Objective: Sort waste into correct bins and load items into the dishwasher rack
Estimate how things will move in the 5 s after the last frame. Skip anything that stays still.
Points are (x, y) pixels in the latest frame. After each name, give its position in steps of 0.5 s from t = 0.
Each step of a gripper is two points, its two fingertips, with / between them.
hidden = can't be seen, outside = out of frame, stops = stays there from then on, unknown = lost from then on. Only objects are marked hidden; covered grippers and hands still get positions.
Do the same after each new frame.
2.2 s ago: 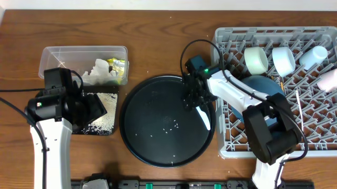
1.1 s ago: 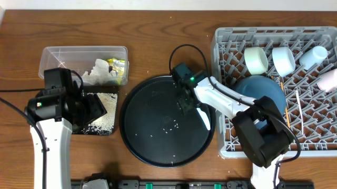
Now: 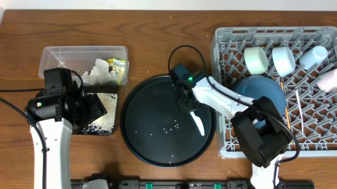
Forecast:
pale blue plastic knife: (193, 115) (189, 118) (189, 118) (188, 118) (187, 118) (193, 110) (214, 97) hidden hidden hidden (292, 101)
robot's right gripper: (189, 107)/(189, 107) (188, 101)/(188, 101) (180, 108)/(190, 103) (184, 118)/(192, 114) (187, 116)/(187, 116) (185, 112)/(185, 112) (215, 94)/(215, 94) (278, 83)/(278, 83) (305, 88)/(305, 88) (303, 94)/(309, 94) (274, 88)/(298, 89)

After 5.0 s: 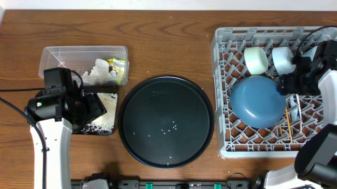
robot's left gripper: (86, 117)/(103, 107) (115, 104)/(134, 103) (111, 109)/(130, 109) (93, 123)/(122, 120) (88, 127)/(118, 125) stops
robot's right gripper: (277, 89)/(300, 90) (242, 77)/(266, 75) (238, 83)/(262, 83) (245, 100)/(274, 97) (243, 122)/(271, 119) (241, 128)/(269, 126) (244, 122)/(274, 116) (242, 107)/(274, 100) (242, 110)/(272, 105) stops

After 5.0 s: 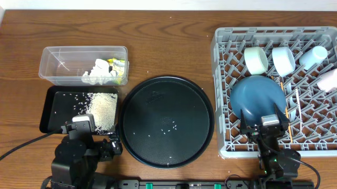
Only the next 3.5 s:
robot's left gripper: (88, 127)/(118, 125) (88, 127)/(118, 125) (83, 130)/(111, 124) (82, 109)/(109, 103) (90, 109)/(118, 107) stops

